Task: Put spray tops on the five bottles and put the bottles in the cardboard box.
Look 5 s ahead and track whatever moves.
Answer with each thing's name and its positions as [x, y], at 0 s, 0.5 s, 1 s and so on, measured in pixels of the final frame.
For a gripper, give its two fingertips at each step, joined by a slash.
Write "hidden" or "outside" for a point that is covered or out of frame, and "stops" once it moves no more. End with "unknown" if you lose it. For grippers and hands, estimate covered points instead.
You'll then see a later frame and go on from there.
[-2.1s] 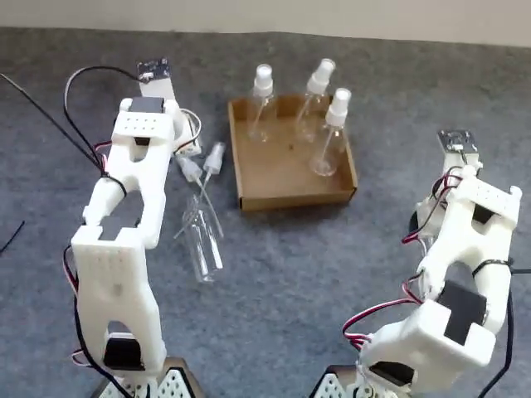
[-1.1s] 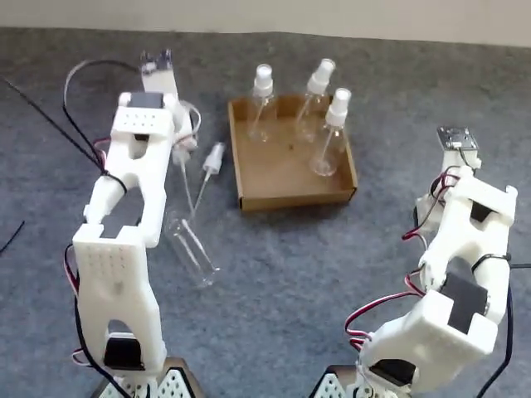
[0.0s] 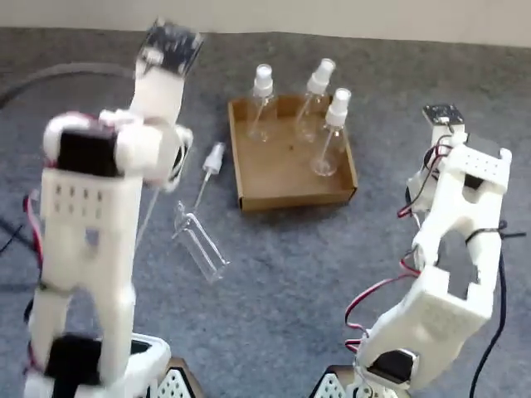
white spray top with tube: [153, 201] [149, 235] [149, 235] [168, 171] [194, 120] [244, 120] [295, 120] [293, 152] [290, 184] [288, 203] [287, 203]
clear plastic bottle: [426, 214] [433, 221] [435, 221] [352, 218] [286, 217] [286, 221] [286, 226] stops
left gripper: [153, 165]/[177, 170] [148, 201]/[172, 207] [148, 201]/[172, 207] [159, 131]/[190, 137] [179, 75]/[215, 81] [235, 75]/[271, 84] [290, 74]/[326, 86] [274, 99]/[315, 112] [259, 124]/[303, 139] [253, 143]/[294, 158] [260, 151]/[289, 166]
right gripper: [409, 200]/[438, 206] [417, 217]/[446, 222] [414, 218]/[444, 223] [328, 210]/[363, 204] [259, 204]/[299, 189] [261, 209]/[299, 191] [262, 214]/[299, 192] stops

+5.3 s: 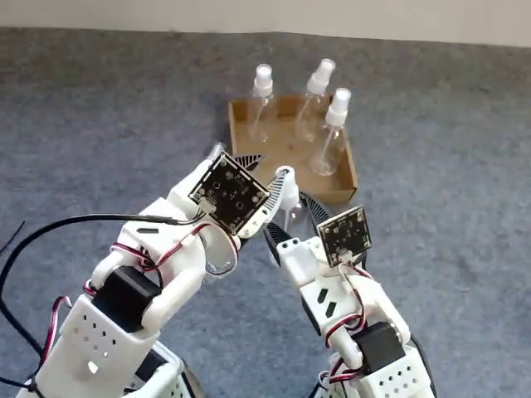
white spray top with tube: [286, 203] [258, 178] [227, 151] [223, 135] [258, 135] [265, 134] [265, 129] [265, 127] [265, 127] hidden hidden
clear plastic bottle: [286, 226] [260, 205] [232, 183] [227, 167] [258, 160] [265, 156] [264, 151] stops
left gripper: [265, 157]/[286, 172] [240, 170]/[264, 184] [213, 185]/[240, 198] [190, 190]/[221, 201] [174, 183]/[210, 190] [142, 177]/[178, 179] [134, 176]/[170, 177] [134, 176]/[170, 177] [134, 176]/[170, 177] [134, 176]/[170, 177] [122, 172]/[158, 172]
right gripper: [263, 216]/[300, 193] [235, 191]/[273, 171] [205, 164]/[244, 147] [201, 146]/[240, 132] [236, 140]/[273, 129] [244, 139]/[280, 129] [246, 138]/[280, 128] [246, 138]/[281, 128] [246, 139]/[285, 127] [243, 133]/[289, 119] [220, 141]/[263, 123]

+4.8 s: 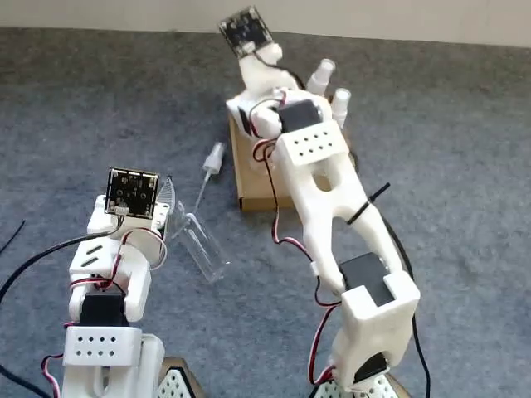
white spray top with tube: [205, 182] [205, 182] [205, 182] [205, 182] [205, 182] [205, 182] [205, 182] [205, 182] [204, 182] [193, 186] [180, 190]
clear plastic bottle: [202, 242] [202, 242] [202, 242] hidden [246, 262] [335, 241] [418, 241] [431, 243] [431, 243] [429, 241] [426, 238]
left gripper: [134, 176]/[170, 177] [102, 166]/[140, 164] [42, 150]/[77, 143] [5, 145]/[36, 135] [3, 150]/[33, 140] [63, 150]/[96, 148] [161, 151]/[190, 156] [194, 154]/[220, 162] [201, 159]/[222, 165] [192, 162]/[212, 167] [180, 164]/[200, 169]
right gripper: [240, 121]/[286, 106] [190, 172]/[228, 149] [175, 225]/[207, 198] [184, 249]/[209, 227] [206, 256]/[231, 237] [314, 239]/[346, 230] [401, 237]/[431, 241] [414, 241]/[443, 247] [413, 241]/[442, 248] [412, 239]/[441, 245] [410, 236]/[439, 242]

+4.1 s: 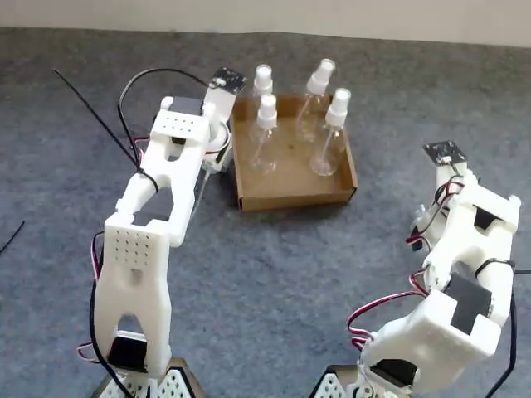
white spray top with tube: [203, 182] [190, 187] [177, 191] [164, 195] [145, 192] [150, 173] [180, 134] [250, 121] [285, 124] [284, 157] [280, 183]
clear plastic bottle: [431, 243] [428, 240] [426, 237] [423, 235] [379, 206] [309, 213] [265, 230] [265, 228] [271, 229] [277, 227] [280, 224]
left gripper: [202, 160]/[222, 166] [190, 162]/[210, 168] [178, 164]/[198, 170] [165, 166]/[186, 172] [144, 156]/[168, 160] [142, 135]/[175, 140] [174, 91]/[212, 98] [243, 78]/[283, 93] [281, 83]/[318, 97] [279, 122]/[311, 134] [272, 152]/[306, 166]
right gripper: [413, 241]/[442, 248] [411, 239]/[440, 245] [409, 236]/[438, 241] [407, 233]/[436, 238] [361, 198]/[396, 197] [288, 207]/[325, 194] [244, 228]/[279, 204] [241, 226]/[276, 199] [244, 226]/[280, 195] [253, 222]/[290, 191] [258, 218]/[298, 189]

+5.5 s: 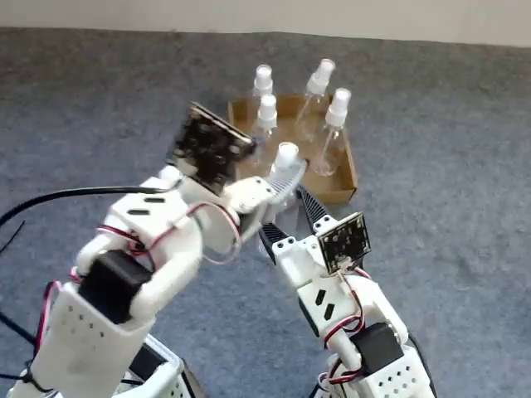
white spray top with tube: [265, 126] [265, 126] [265, 126] [265, 126] [265, 126] [265, 126] [265, 126] hidden [287, 103] hidden hidden
white spray top with tube: [279, 187] [279, 189] [279, 195] [289, 187] [254, 164] [208, 138] [224, 158] [251, 148] [255, 148] [255, 151] [247, 151]
clear plastic bottle: [279, 221] [279, 220] [278, 222] [287, 218] [257, 198] [216, 176] [229, 190] [253, 174] [257, 172] [256, 174] [250, 176]
clear bottle with spray top: [262, 104] [262, 104] [262, 104] [262, 104] [262, 104] [262, 104] [262, 104] [262, 104] [248, 93] [246, 103] [247, 108]
clear bottle with spray top: [314, 102] [314, 102] [314, 102] [314, 102] [314, 102] [314, 102] [314, 102] [314, 102] [325, 97] stops
clear bottle with spray top: [332, 134] [332, 134] [332, 134] [332, 134] [332, 134] [332, 134] [332, 134] [332, 134] [333, 134] [332, 145] [333, 146]
left gripper: [256, 146]/[306, 161] [257, 118]/[295, 128] [243, 138]/[277, 150] [200, 136]/[237, 149] [190, 164]/[226, 177] [191, 201]/[222, 214] [194, 204]/[226, 215] [153, 188]/[195, 194] [137, 181]/[181, 185] stops
right gripper: [256, 213]/[298, 186] [255, 206]/[296, 184] [254, 207]/[293, 185] [266, 201]/[306, 182] [235, 184]/[275, 166] [192, 165]/[231, 146] [199, 172]/[238, 154] [231, 142]/[268, 129] [237, 138]/[273, 125] [236, 141]/[273, 129] [228, 144]/[265, 130]

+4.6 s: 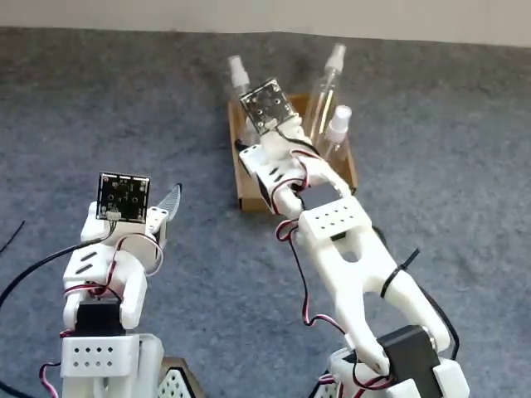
white spray top with tube: [255, 152] [246, 151] [236, 150] [227, 149] [180, 142] [167, 137] [165, 136] hidden [163, 136] stops
clear plastic bottle: [256, 175] [249, 176] [241, 177] [233, 178] [185, 167] [173, 161] stops
left gripper: [135, 181]/[180, 184] [135, 181]/[180, 184] [135, 181]/[180, 184] [135, 181]/[180, 184] [90, 180]/[132, 176] [80, 180]/[123, 174] stops
right gripper: [236, 142]/[273, 129] [226, 144]/[263, 130] [215, 147]/[252, 132] [205, 149]/[242, 133] [157, 149]/[190, 130] [146, 150]/[179, 131] [148, 156]/[188, 126] [143, 140]/[188, 102] [203, 107]/[258, 79] [227, 113]/[275, 95] [232, 124]/[275, 108]

